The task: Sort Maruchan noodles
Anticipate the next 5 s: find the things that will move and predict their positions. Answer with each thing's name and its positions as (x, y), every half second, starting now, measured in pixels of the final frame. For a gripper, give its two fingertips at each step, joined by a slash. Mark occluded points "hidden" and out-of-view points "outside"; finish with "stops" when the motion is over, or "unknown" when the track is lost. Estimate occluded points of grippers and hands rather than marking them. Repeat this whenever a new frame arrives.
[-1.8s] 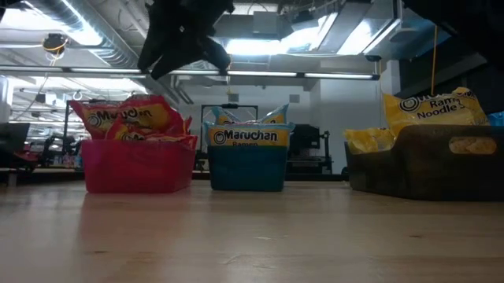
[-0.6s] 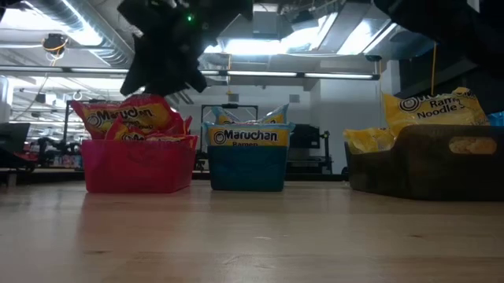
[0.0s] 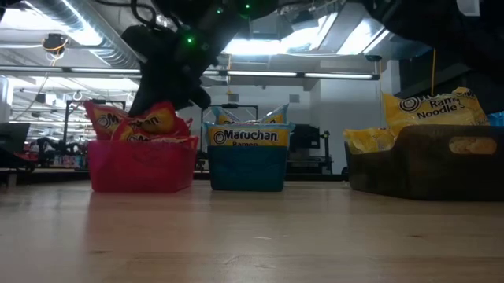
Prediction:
red plastic bin: (143, 166) (145, 166) (146, 166) (152, 166) (152, 166) (152, 166) (152, 166) (153, 166) (135, 166) (72, 165) (69, 165)
red beef ramen packet: (151, 156) (154, 156) (155, 156) (160, 156) (160, 156) (160, 156) (160, 156) (161, 158) (145, 156) (91, 150) (86, 150)
red Maruchan ramen packet: (134, 134) (136, 134) (138, 133) (144, 133) (143, 132) (144, 134) (146, 134) (146, 135) (128, 132) (74, 116) (69, 116)
robot's right gripper: (133, 115)/(146, 121) (140, 118)/(147, 123) (138, 117)/(154, 127) (135, 113)/(150, 123) (111, 64)/(124, 89) (124, 110)/(141, 120) (140, 127)/(157, 131) (143, 145)/(159, 147) (131, 141)/(143, 146) (70, 112)/(90, 124) outside/(12, 72)

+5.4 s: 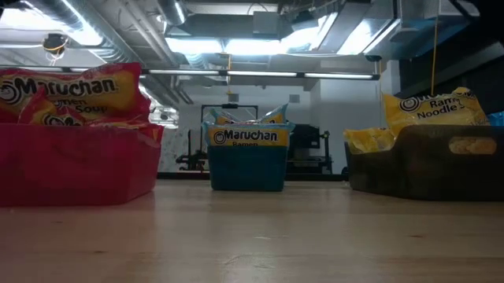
robot's left gripper: outside outside (14, 70)/(0, 61) (19, 83)/(7, 76) stops
robot's right gripper: outside (126, 9)/(141, 26) (123, 28)/(138, 43) (114, 71)/(132, 82) (112, 111)/(130, 115) (116, 114)/(131, 117) (97, 121)/(114, 125) (100, 125)/(108, 127) (93, 119)/(93, 119) (90, 115)/(96, 117) (89, 117)/(107, 122)

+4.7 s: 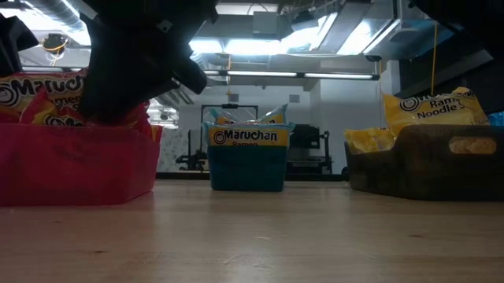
red beef ramen packet: (86, 151) (85, 151) (85, 151) (81, 150) (76, 146) (72, 140) (71, 138) (71, 138) (71, 139) (71, 141) (67, 138)
robot's right gripper: (88, 114)/(103, 118) (90, 118)/(107, 123) (89, 131)/(100, 134) (86, 128)/(86, 128) (79, 122)/(79, 122) (77, 75)/(77, 75) (68, 70)/(70, 71) (71, 78)/(89, 87) (79, 97)/(94, 104) (73, 111)/(89, 116) (81, 115)/(81, 116)

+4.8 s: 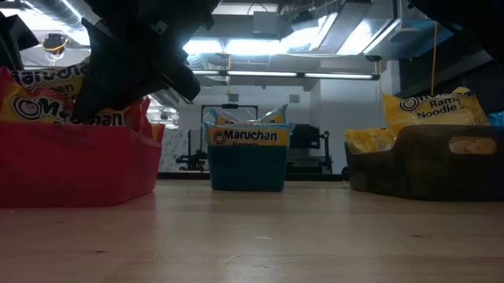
red beef ramen packet: (70, 143) (63, 130) (57, 117) (54, 104) (51, 92) (49, 83) (48, 84) (52, 101) (58, 123) (65, 124) (72, 127)
red Maruchan ramen packet: (62, 108) (61, 107) (61, 105) (62, 98) (62, 92) (63, 88) (63, 87) (63, 89) (64, 93) (72, 113) hidden
robot's right gripper: (80, 116)/(82, 116) (74, 111)/(74, 111) (67, 84)/(67, 84) (56, 74)/(56, 74) (64, 52)/(64, 52) (58, 47)/(58, 47) (58, 41)/(60, 42) (51, 36)/(64, 44) (57, 28)/(73, 39) (88, 68)/(100, 74) (98, 78)/(109, 85)

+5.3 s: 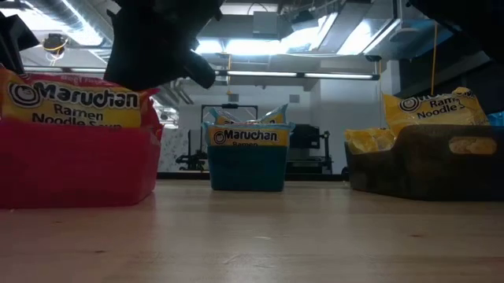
robot's left gripper: (17, 81)/(5, 73) (17, 82)/(5, 74) (10, 85)/outside (25, 29)/(11, 15) (81, 14)/(75, 3) (98, 31)/(94, 23) (92, 29)/(82, 18) (98, 31)/(86, 22) (107, 41)/(95, 33) (133, 61)/(128, 56) (138, 68)/(135, 64)
robot's right gripper: (109, 97)/(120, 102) (108, 54)/(119, 62) (158, 54)/(166, 60) (205, 37)/(211, 43) (272, 18)/(275, 22) (291, 33)/(293, 35) (293, 37)/(295, 40) (272, 26)/(276, 32) (239, 3)/(244, 11) outside (201, 3)/(204, 12)

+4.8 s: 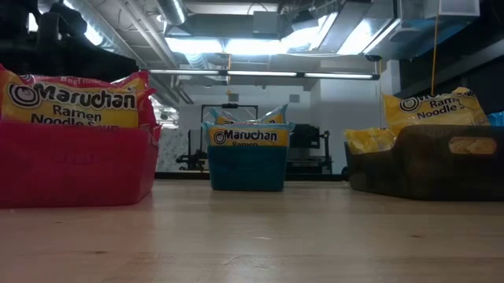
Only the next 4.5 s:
robot's right gripper: outside (225, 38)/(226, 46) outside/(314, 9) (393, 58)/(384, 65) (410, 73)/(401, 78) (415, 56)/(407, 62) (406, 63)/(400, 68) stops

